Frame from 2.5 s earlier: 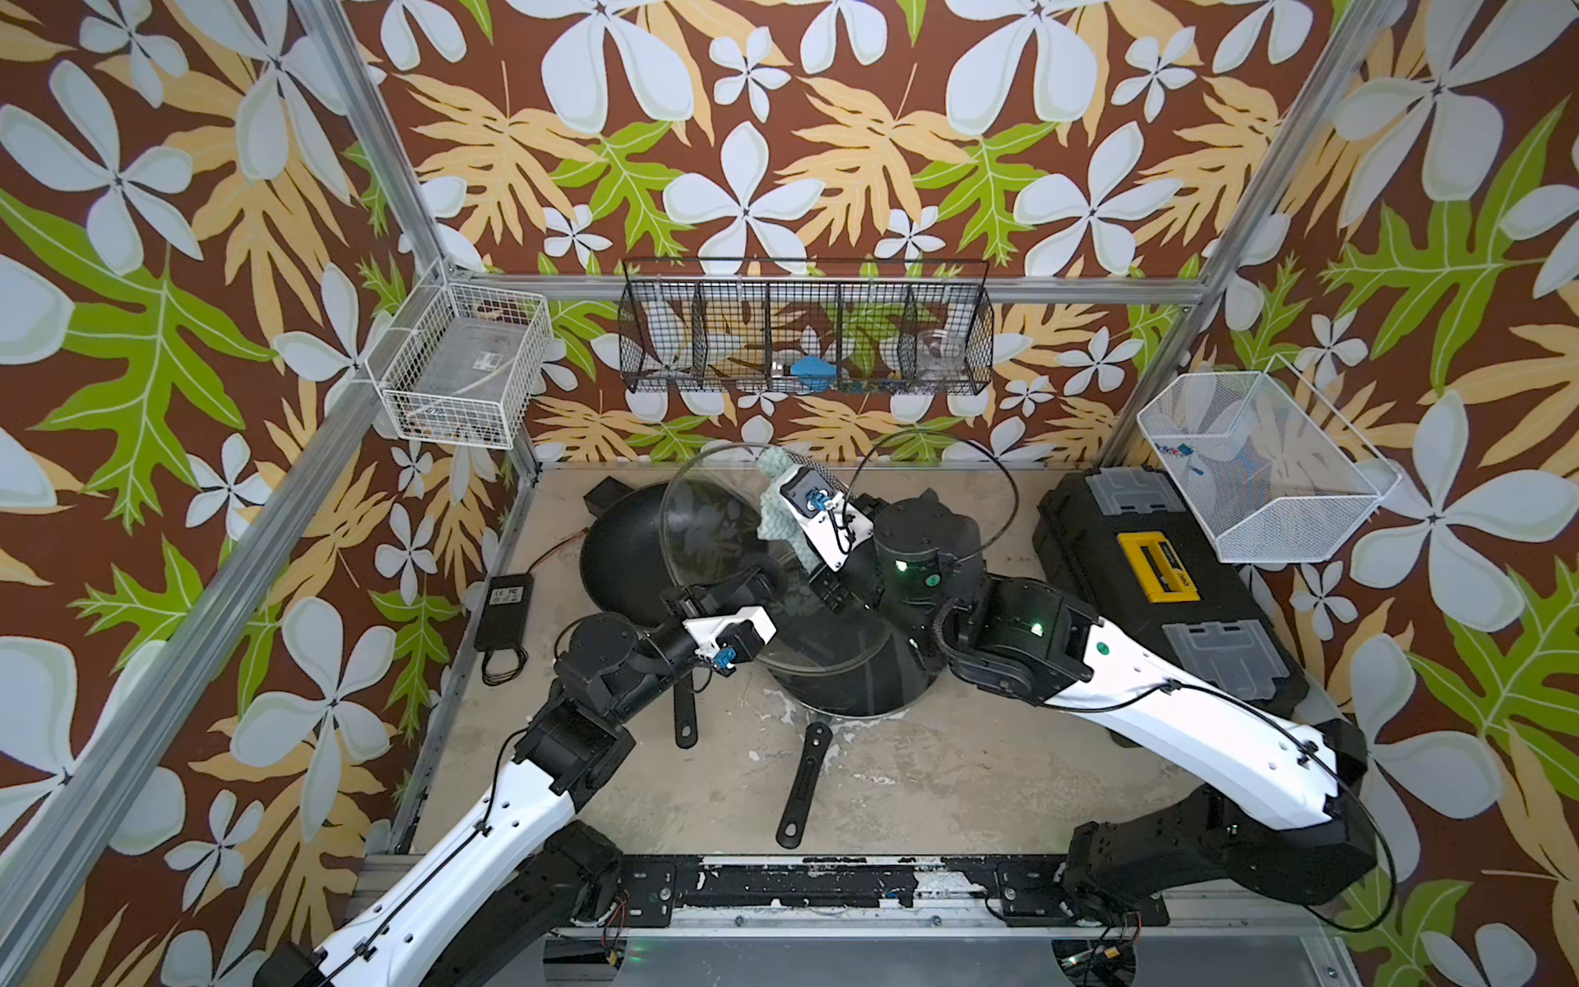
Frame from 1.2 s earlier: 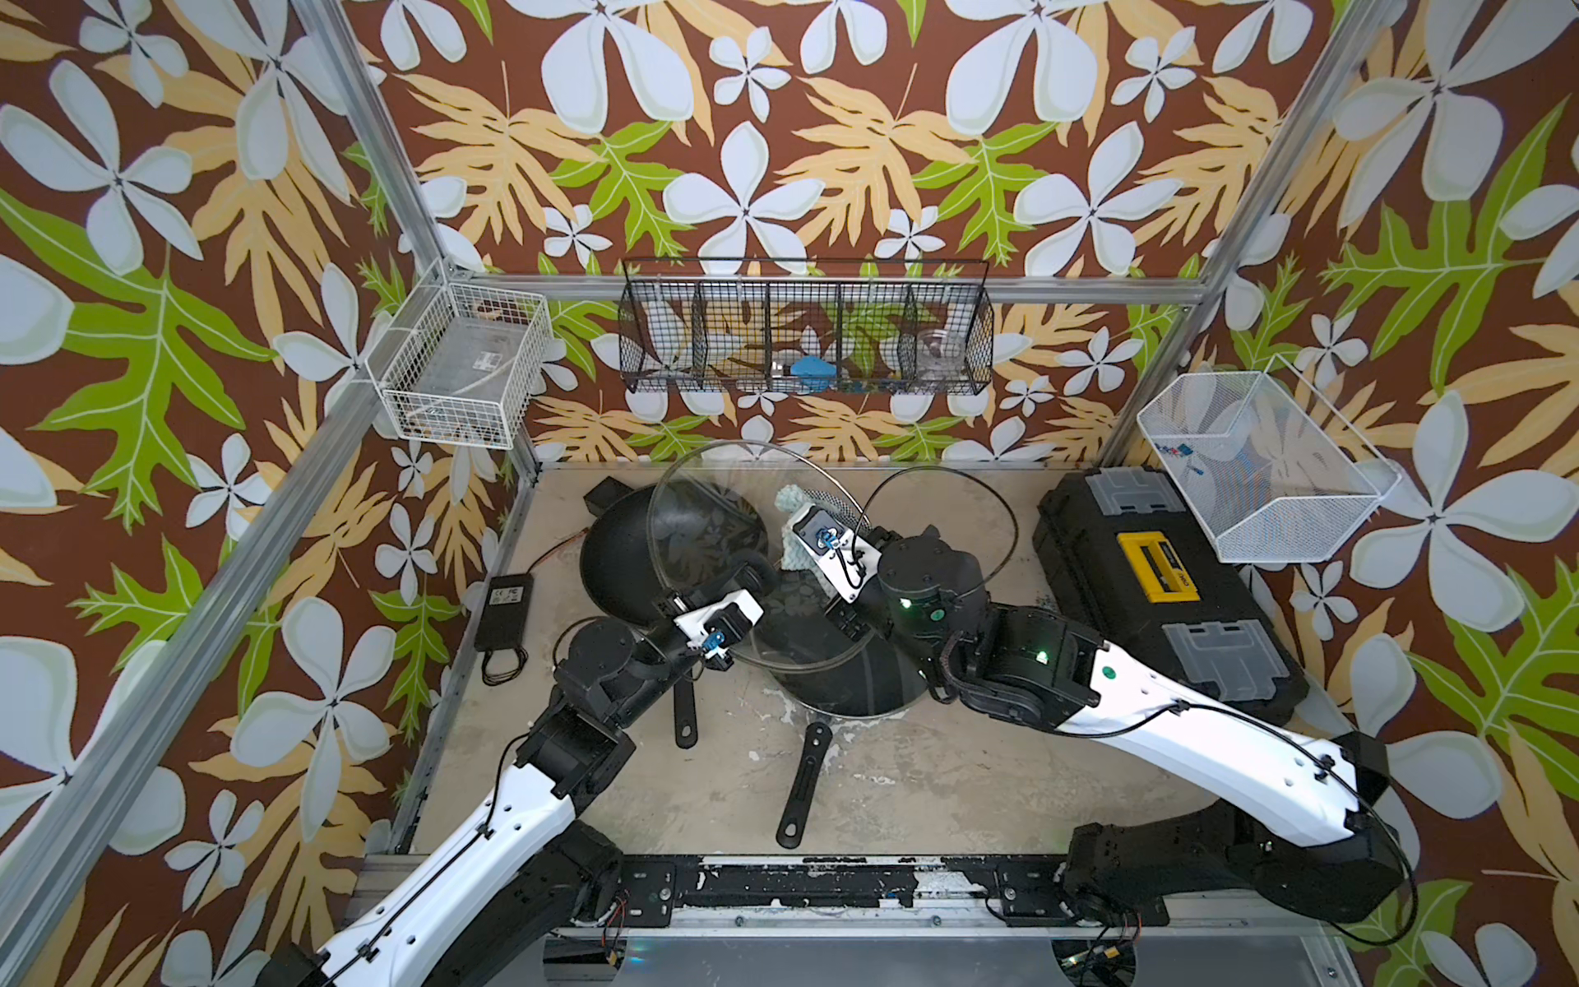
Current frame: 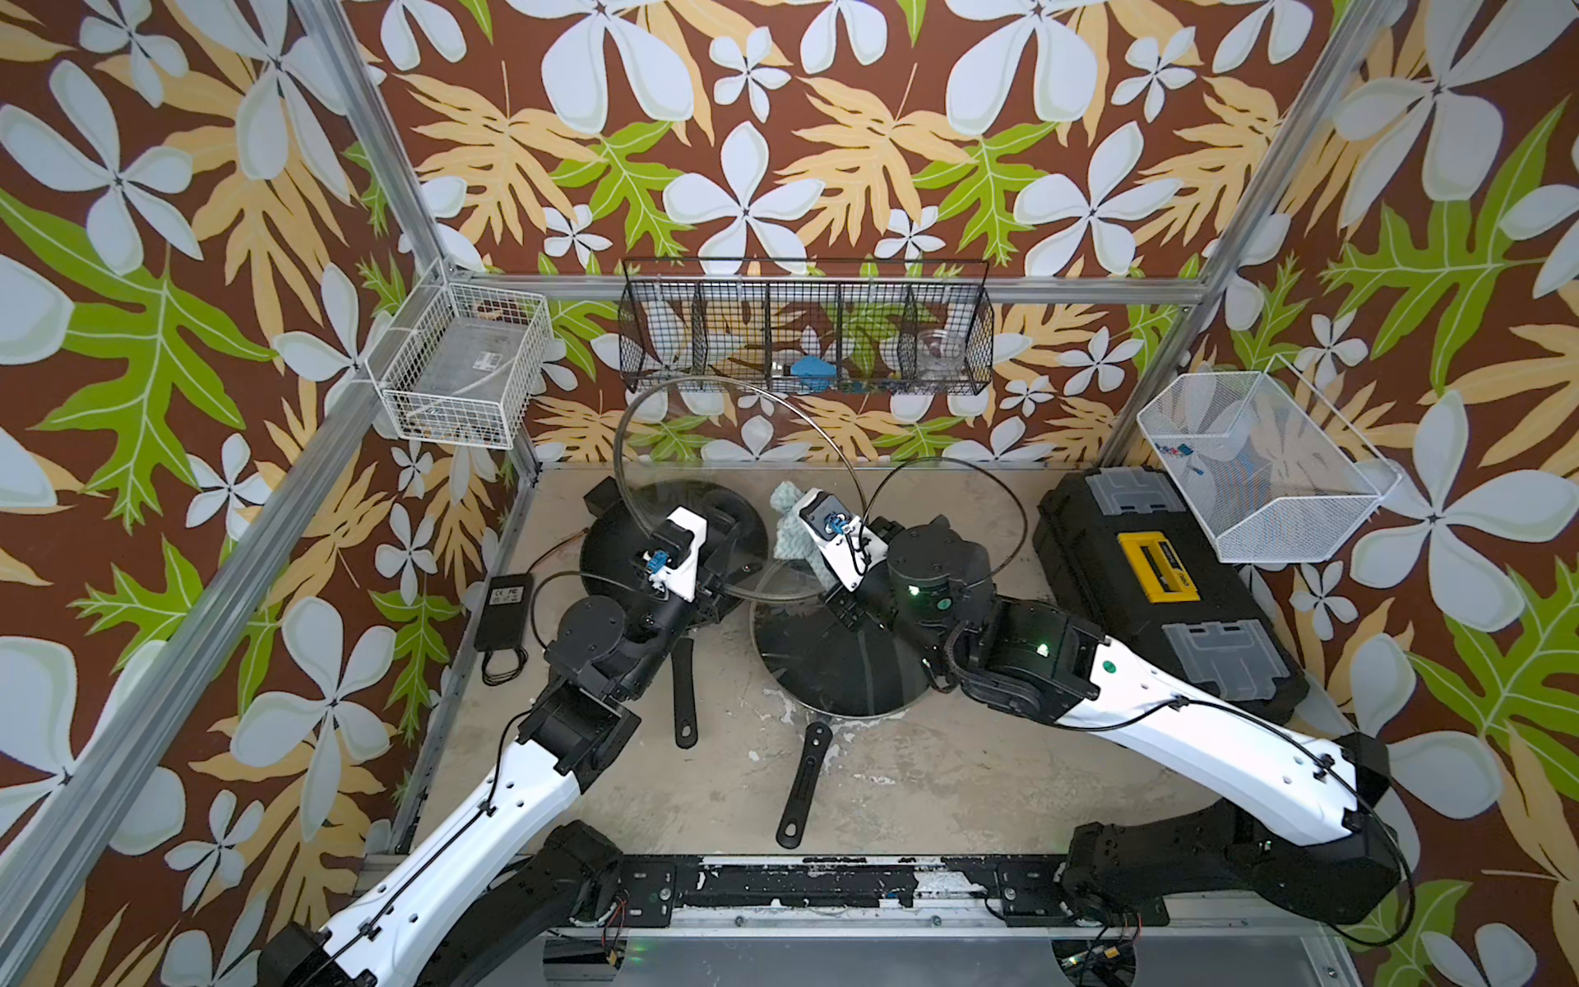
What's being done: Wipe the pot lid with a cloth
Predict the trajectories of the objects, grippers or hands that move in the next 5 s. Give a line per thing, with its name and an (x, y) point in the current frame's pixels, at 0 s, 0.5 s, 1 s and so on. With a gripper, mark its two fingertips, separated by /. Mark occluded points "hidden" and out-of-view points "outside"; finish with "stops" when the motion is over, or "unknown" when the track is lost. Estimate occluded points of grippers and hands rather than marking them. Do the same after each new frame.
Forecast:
glass pot lid: (740, 489) (755, 532) (765, 577) (770, 573) (773, 564) (763, 532) (762, 537) (770, 576) (767, 572) (759, 546) (752, 521)
pale green cloth: (797, 523) (763, 492) (711, 471) (765, 497) (807, 524) (794, 554) (781, 540) (741, 499) (709, 515) (749, 524) (789, 534)
robot's left gripper: (714, 510)/(739, 523) (731, 531)/(752, 550) (752, 589)/(759, 610) (755, 591)/(761, 612) (752, 568)/(767, 590) (728, 523)/(751, 536) (737, 538)/(757, 558) (757, 589)/(763, 611) (758, 588)/(765, 611) (730, 536)/(753, 548) (721, 524)/(745, 538)
robot's right gripper: (816, 533)/(817, 531) (808, 500)/(810, 498) (732, 487)/(734, 485) (750, 495)/(752, 493) (822, 556)/(823, 554) (782, 607)/(784, 606) (825, 547)/(827, 545) (737, 513)/(738, 511) (778, 508)/(779, 506) (802, 597)/(804, 595) (811, 563)/(813, 561)

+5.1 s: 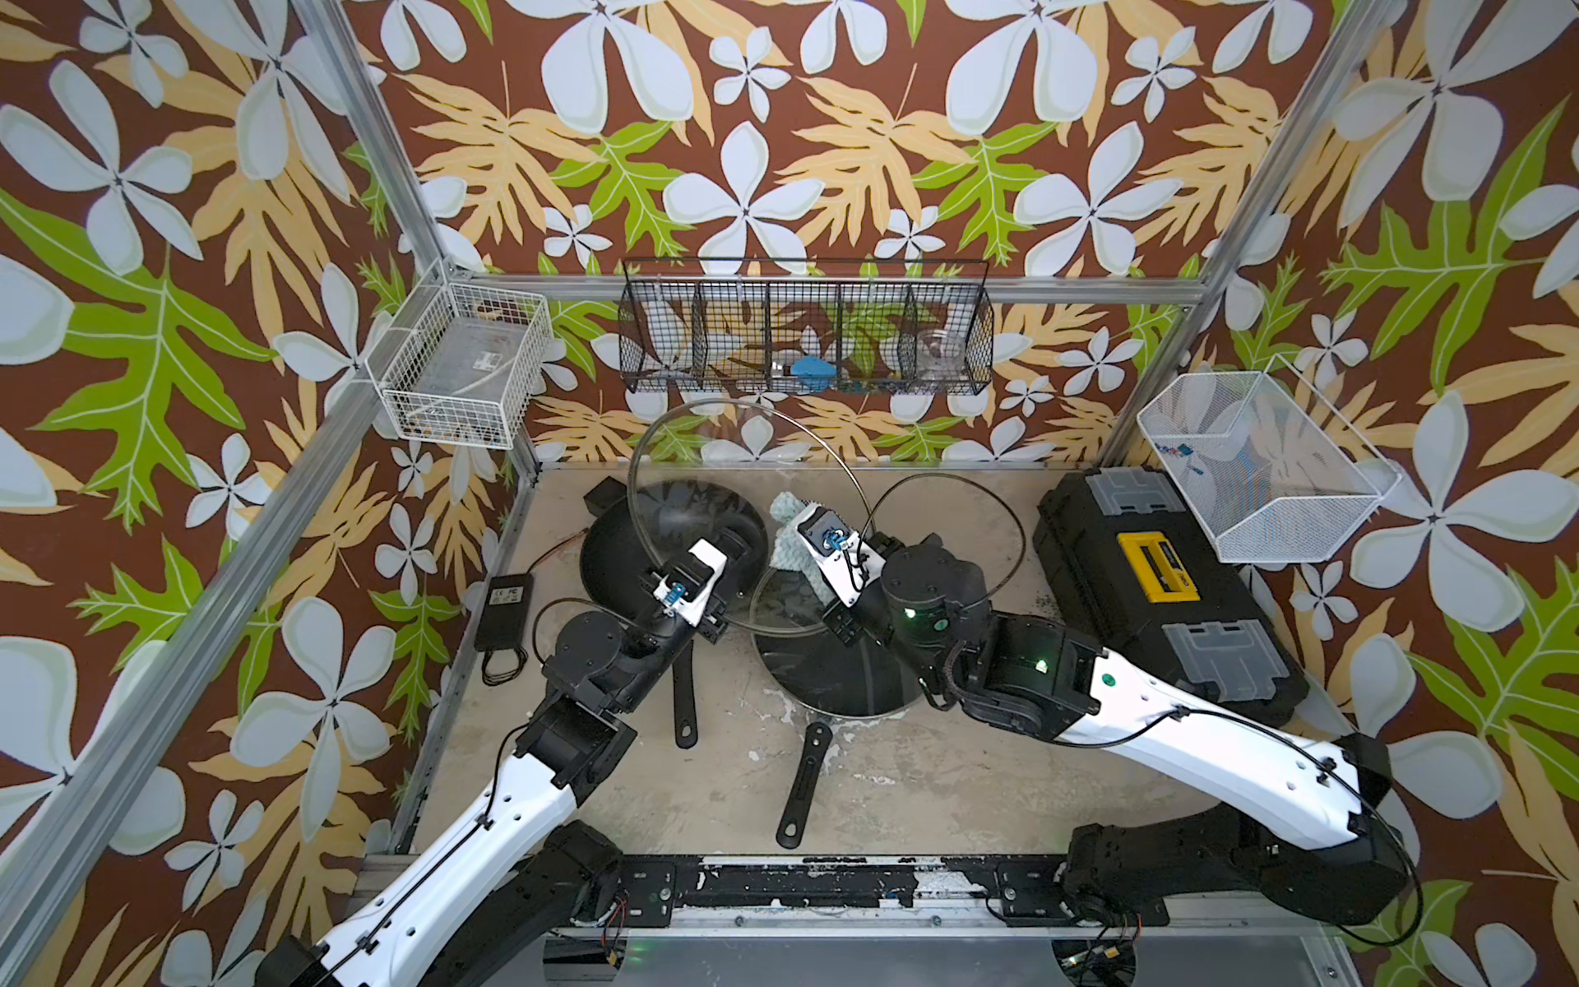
glass pot lid: (750, 516) (775, 575) (780, 575) (769, 536) (761, 500) (758, 500) (761, 533) (764, 571) stops
pale green cloth: (797, 535) (711, 496) (755, 493) (756, 546) (754, 579) (767, 541) (750, 501) (712, 496) (736, 502) (697, 514) (722, 516)
robot's left gripper: (727, 531)/(750, 549) (761, 590)/(769, 612) (759, 587)/(769, 610) (729, 535)/(750, 544) (725, 518)/(734, 512) (713, 510)/(732, 511) (742, 551)/(761, 572) (758, 595)/(763, 617) stops
robot's right gripper: (815, 545)/(817, 543) (741, 512)/(742, 510) (779, 511)/(781, 509) (810, 568)/(811, 567) (771, 592)/(773, 590) (800, 556)/(802, 554) (779, 508)/(781, 506) (711, 518)/(712, 516) (785, 515)/(786, 513) (713, 528)/(714, 525) (748, 515)/(749, 513)

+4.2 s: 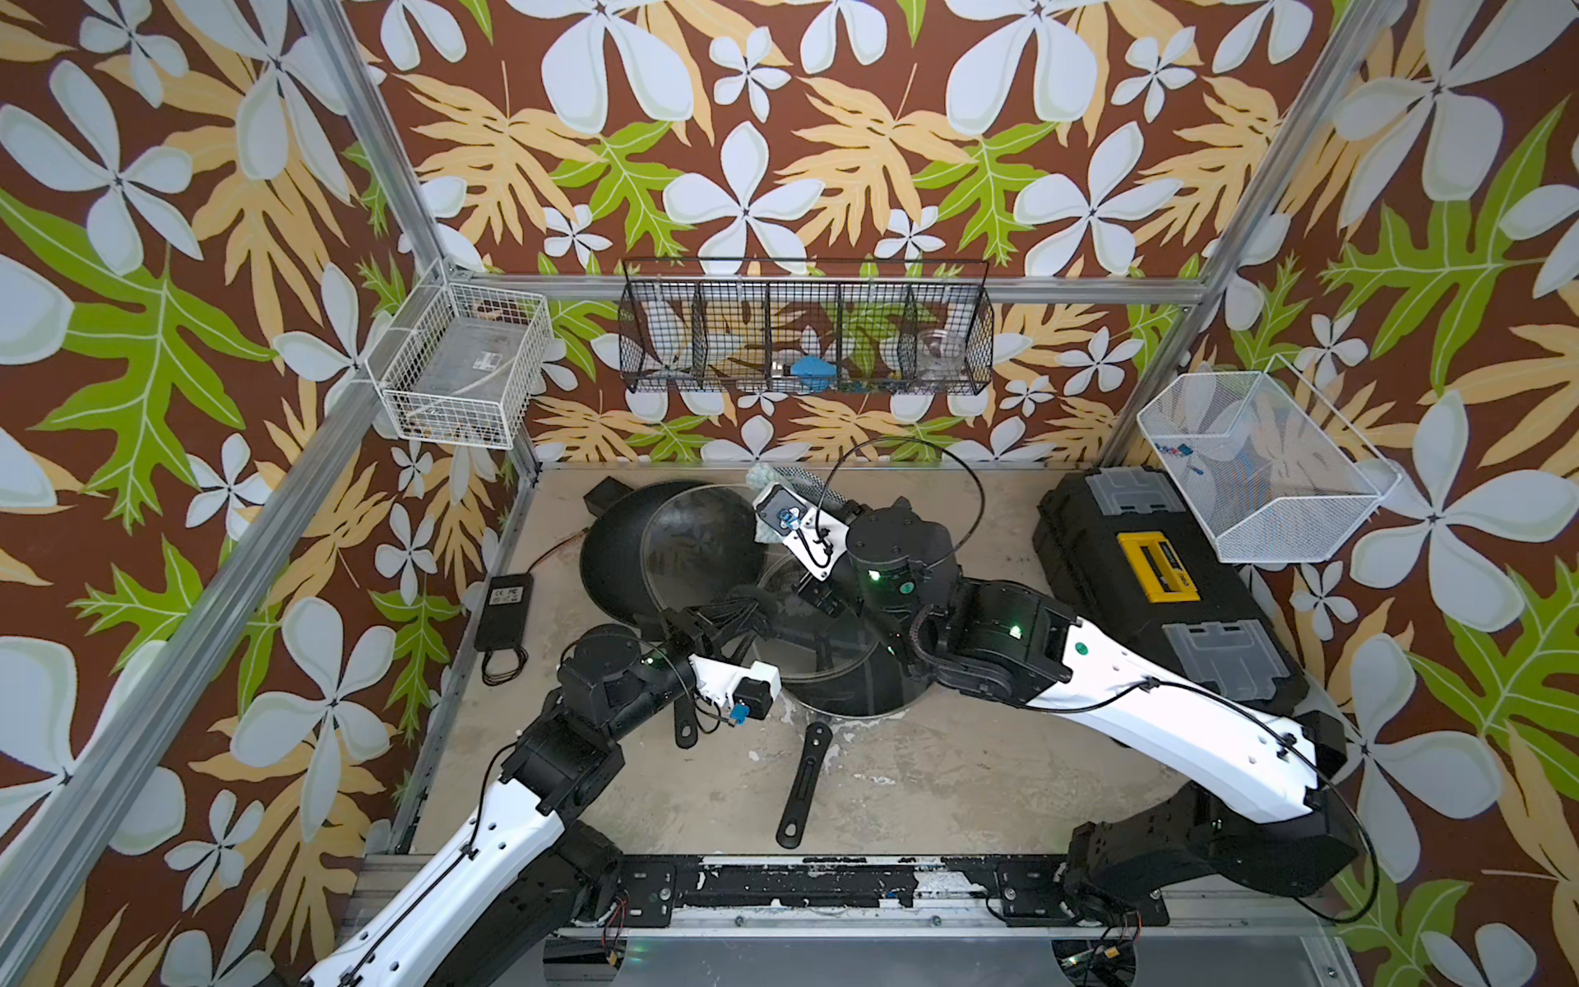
glass pot lid: (760, 580) (762, 582) (767, 565) (755, 534) (735, 523) (705, 507) (701, 518) (679, 538) stops
pale green cloth: (772, 501) (646, 523) (772, 511) (803, 555) (829, 600) (819, 624) stops
robot's left gripper: (754, 602)/(758, 622) (755, 602)/(758, 623) (746, 579)/(762, 602) (726, 541)/(748, 554) (714, 521)/(738, 530) (693, 490)/(716, 496) (691, 497)/(711, 503) (672, 511)/(690, 516) (667, 523)/(686, 527) stops
robot's right gripper: (798, 517)/(800, 515) (688, 536)/(689, 534) (794, 526)/(796, 524) (803, 583)/(805, 581) (833, 602)/(835, 600) (820, 628)/(821, 626) stops

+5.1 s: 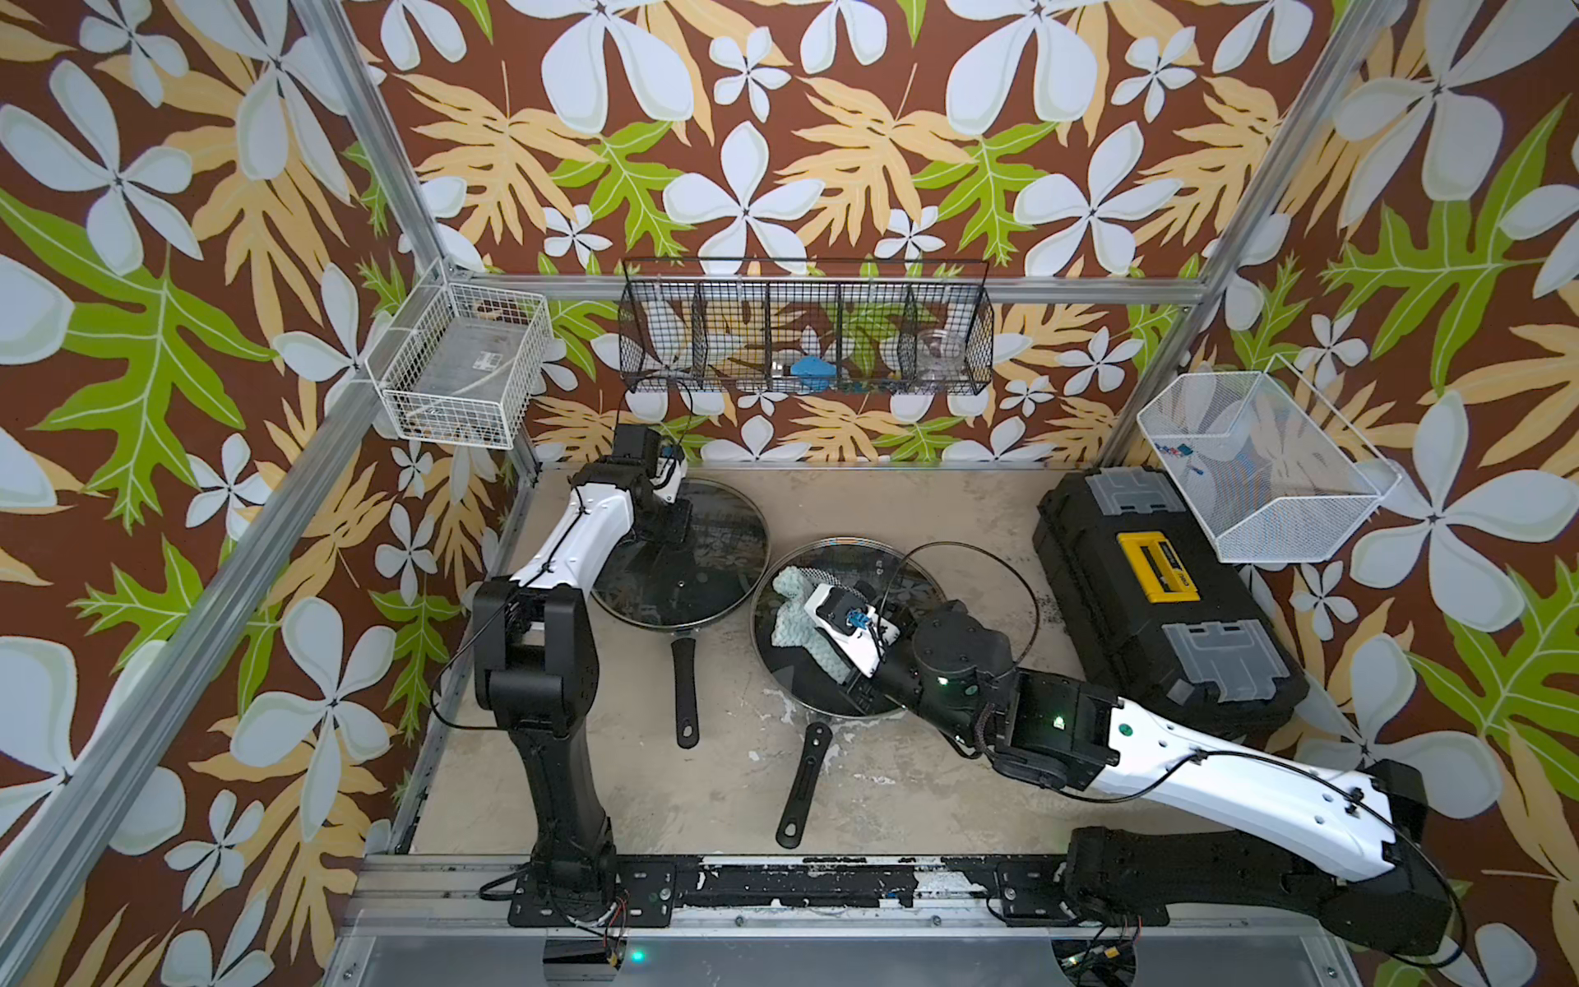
pale green cloth: (809, 617) (811, 615) (831, 608) (879, 591) (933, 587) (949, 609) (965, 631) (976, 645) stops
robot's left gripper: (672, 531)/(690, 533) (668, 530)/(687, 533) (668, 531)/(688, 534) (658, 511)/(702, 517) (668, 523)/(726, 529) (687, 533)/(746, 548) (657, 545)/(721, 557) (626, 594)/(691, 595) (594, 620)/(660, 615) (595, 614)/(658, 611) (599, 600)/(661, 597)
robot's right gripper: (812, 619)/(813, 617) (814, 618)/(815, 615) (816, 616)/(817, 614) (846, 602)/(848, 600) (957, 602)/(959, 602) (977, 659)/(983, 659) (967, 607)/(1031, 612) (1044, 612)/(1114, 634) (1052, 607)/(1118, 632) (1023, 602)/(1088, 614) (1003, 597)/(1065, 599)

